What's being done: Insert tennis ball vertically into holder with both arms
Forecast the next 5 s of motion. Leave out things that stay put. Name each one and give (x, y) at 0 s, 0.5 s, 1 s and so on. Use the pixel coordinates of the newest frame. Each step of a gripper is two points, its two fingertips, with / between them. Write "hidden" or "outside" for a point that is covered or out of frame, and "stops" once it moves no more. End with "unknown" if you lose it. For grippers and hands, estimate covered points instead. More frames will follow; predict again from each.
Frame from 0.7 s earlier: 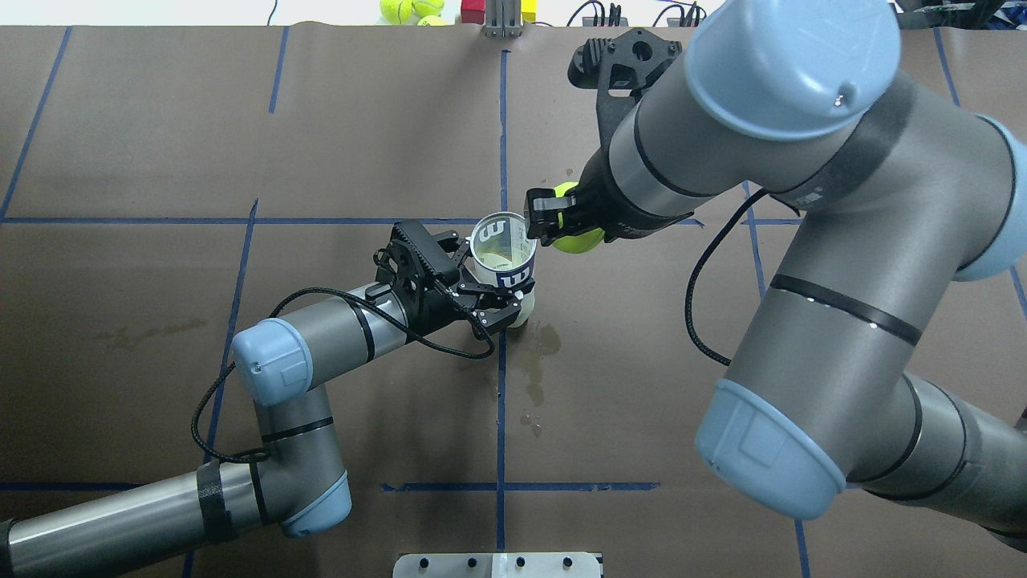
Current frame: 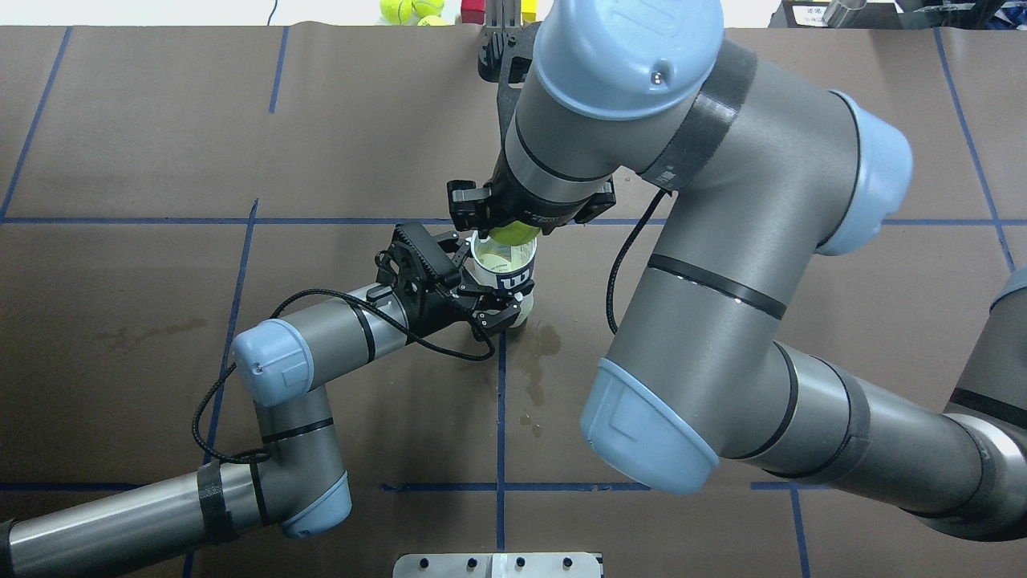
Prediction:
yellow tennis ball: (512, 218) (510, 218) (503, 245) (507, 270) (507, 277) stops
robot's left gripper: (496, 246)/(530, 285) (495, 247)/(529, 285) (495, 249)/(529, 288) (496, 250)/(530, 290) (492, 245)/(532, 292) (499, 232)/(542, 281) (506, 209)/(552, 261) (499, 173)/(549, 226) (461, 130)/(516, 183) (372, 79)/(420, 137) (240, 38)/(290, 94)
robot's right gripper: (484, 232)/(539, 228) (482, 232)/(536, 228) (471, 232)/(544, 227) (467, 231)/(545, 225) (471, 222)/(554, 216) (514, 179)/(596, 174) (559, 154)/(639, 146) (701, 127)/(772, 106) (900, 122)/(958, 89) outside outside

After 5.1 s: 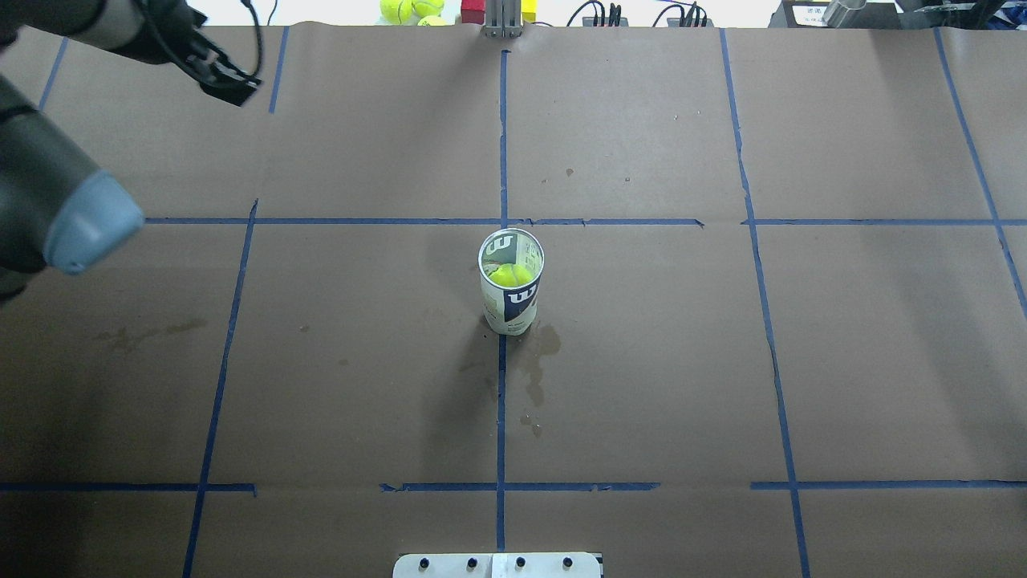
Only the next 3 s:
robot's left gripper: (207, 29)/(257, 87) outside/(45, 69) outside outside outside stops

